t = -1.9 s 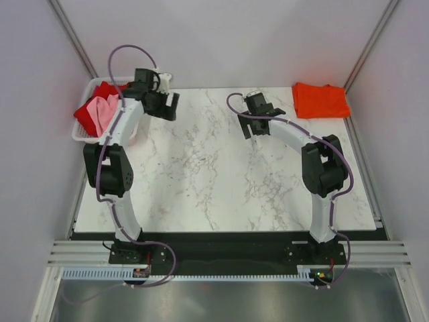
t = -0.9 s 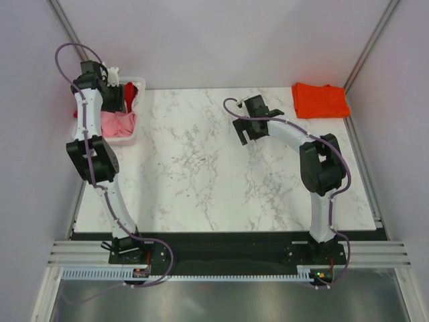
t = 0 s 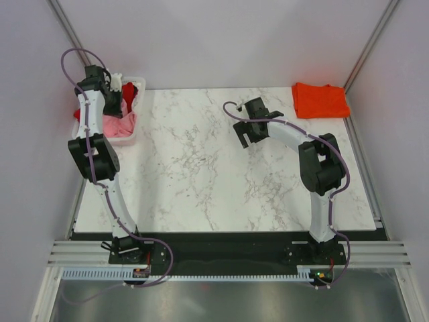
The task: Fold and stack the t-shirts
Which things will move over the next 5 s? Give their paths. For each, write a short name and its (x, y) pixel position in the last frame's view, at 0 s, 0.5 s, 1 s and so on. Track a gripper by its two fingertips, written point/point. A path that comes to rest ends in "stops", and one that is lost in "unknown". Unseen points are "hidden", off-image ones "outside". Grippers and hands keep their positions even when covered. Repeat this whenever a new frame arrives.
pink t-shirt: (113, 117) (116, 104) (179, 114) (216, 128) (222, 141) (221, 141) (221, 141) (221, 140) (219, 136) stops
robot's left gripper: (122, 117)/(122, 117) (113, 72)/(113, 72) (166, 42)/(166, 42) (208, 62)/(208, 62) (230, 82)/(237, 88) (189, 86)/(201, 94) (184, 102)/(196, 110) (183, 107)/(195, 115) (184, 147)/(191, 152) (206, 155)/(213, 161) (213, 167)/(220, 173)
robot's right gripper: (245, 145)/(262, 137) (245, 136)/(262, 127) (252, 111)/(270, 104) (262, 117)/(280, 104) (260, 141)/(269, 122) (258, 163)/(259, 155) (256, 172)/(255, 165) (255, 167)/(255, 167) (239, 95)/(239, 95) (250, 89)/(250, 89) (251, 90)/(251, 90)

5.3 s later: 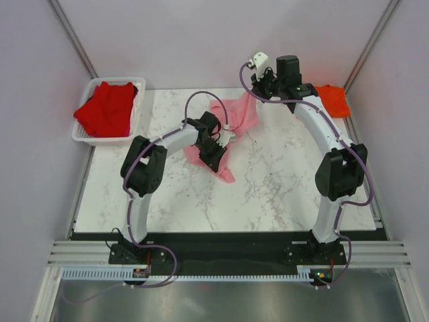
pink t-shirt: (223, 135) (221, 133) (222, 136) (231, 150) (227, 154) (226, 154) (224, 154) stops
robot's left gripper: (216, 171)/(217, 171) (205, 155)/(205, 155) (176, 124)/(176, 124) (176, 118)/(177, 120) (182, 110)/(189, 118) (190, 147)/(197, 155) (193, 146)/(193, 147) (165, 133)/(165, 133) (166, 139)/(169, 141) (178, 157)/(182, 160) (180, 158)/(183, 161)
robot's right gripper: (252, 91)/(252, 91) (256, 93)/(256, 93) (280, 82)/(280, 82) (279, 93)/(279, 93) (279, 99)/(279, 99) (276, 100)/(276, 100) (275, 101)/(275, 101) (280, 105)/(280, 105) stops

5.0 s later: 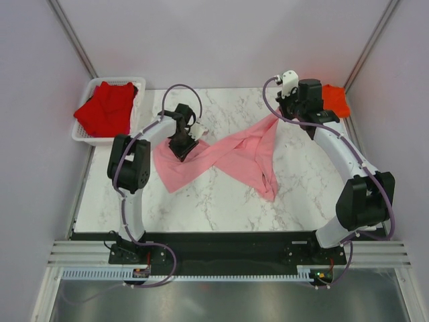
pink t-shirt: (223, 155) (223, 155) (223, 154) (224, 155) (223, 155) (223, 155) (223, 155) (224, 155) (232, 140) (232, 131) (218, 145)
robot's left gripper: (180, 157)/(183, 161) (182, 157)/(185, 159) (186, 152)/(186, 152) (188, 148)/(188, 148) (190, 140)/(191, 141) (188, 142)/(192, 145) (185, 150)/(188, 154) (185, 154)/(185, 154) (184, 120)/(184, 120) (147, 67)/(147, 67) (143, 91)/(143, 91)
robot's right gripper: (280, 108)/(280, 108) (279, 109)/(279, 109) (279, 109)/(279, 109) (277, 108)/(277, 108) (277, 108)/(277, 108) (277, 107)/(277, 107) (277, 107)/(277, 107) (277, 107)/(277, 107) (288, 85)/(288, 85) (325, 45)/(325, 45) (315, 111)/(315, 111)

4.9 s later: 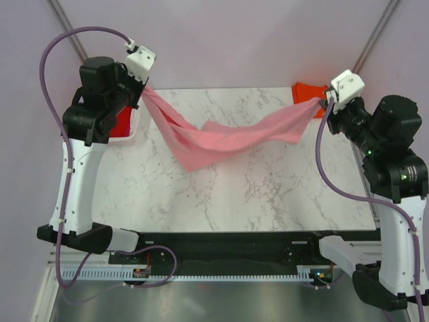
pink t-shirt: (221, 134) (224, 153) (230, 163) (230, 163) (230, 162) (240, 156) (249, 150) (252, 127) (253, 117) (267, 133) (240, 167)
robot's left gripper: (139, 84)/(139, 84) (163, 114)/(163, 114) (183, 139)/(188, 146) (199, 198)/(201, 205) (204, 205)/(206, 212) (205, 207)/(205, 207) (197, 162)/(197, 162) (158, 92)/(158, 92) (123, 72)/(123, 72) (98, 64)/(98, 64) (159, 114)/(159, 114)
robot's right gripper: (320, 99)/(320, 99) (300, 96)/(300, 96) (289, 103)/(289, 103) (291, 108)/(291, 108) (294, 111)/(294, 111) (294, 111)/(294, 111) (305, 90)/(305, 90) (336, 48)/(336, 48) (403, 46)/(403, 46) outside (310, 72)/(310, 72)

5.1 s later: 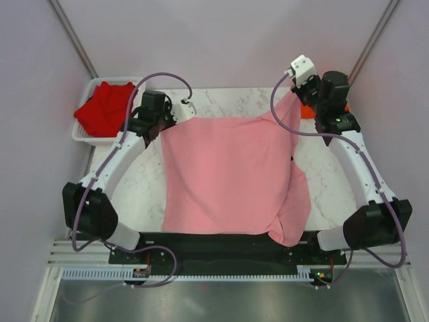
pink t-shirt: (235, 173) (232, 162) (230, 151) (229, 146) (229, 146) (230, 149) (232, 153) (232, 156) (233, 158) (233, 157) (230, 154)
robot's left gripper: (160, 118)/(160, 118) (169, 114)/(169, 114) (159, 101)/(159, 101) (161, 99)/(161, 99) (157, 96)/(157, 96) (158, 110)/(158, 110) (158, 115)/(158, 115) (155, 127)/(155, 127) (150, 132)/(153, 136) (160, 134)/(161, 135) (161, 133)/(162, 134)
robot's right gripper: (300, 82)/(300, 82) (276, 89)/(276, 89) (273, 73)/(273, 73) (274, 84)/(274, 84) (283, 74)/(283, 74) (287, 87)/(287, 87) (289, 93)/(289, 93) (287, 108)/(287, 108) (283, 118)/(288, 115) (278, 116)/(282, 114) (279, 123)/(282, 121)

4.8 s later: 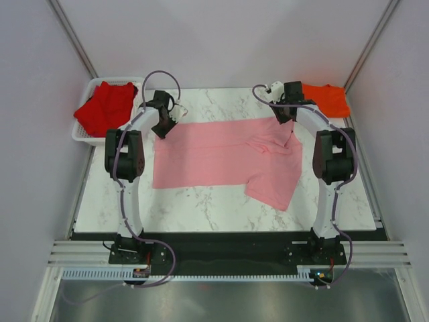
pink t-shirt: (233, 157) (228, 151) (228, 148) stops
robot's left gripper: (162, 137)/(162, 138) (161, 126)/(162, 126) (160, 114)/(162, 115) (168, 153)/(168, 153) (168, 161)/(168, 161) (168, 161)/(168, 161) (168, 161)/(168, 161) (168, 161)/(168, 161) (168, 160)/(168, 160) (171, 126)/(171, 126) (170, 128)/(170, 128)
robot's right gripper: (278, 120)/(281, 118) (281, 118)/(284, 116) (280, 111)/(285, 107) (253, 130)/(256, 126) (254, 141)/(256, 137) (254, 142)/(256, 139) (255, 141)/(255, 141) (252, 140)/(252, 140) (246, 140)/(247, 139) (259, 124)/(262, 121) (278, 125)/(281, 122)

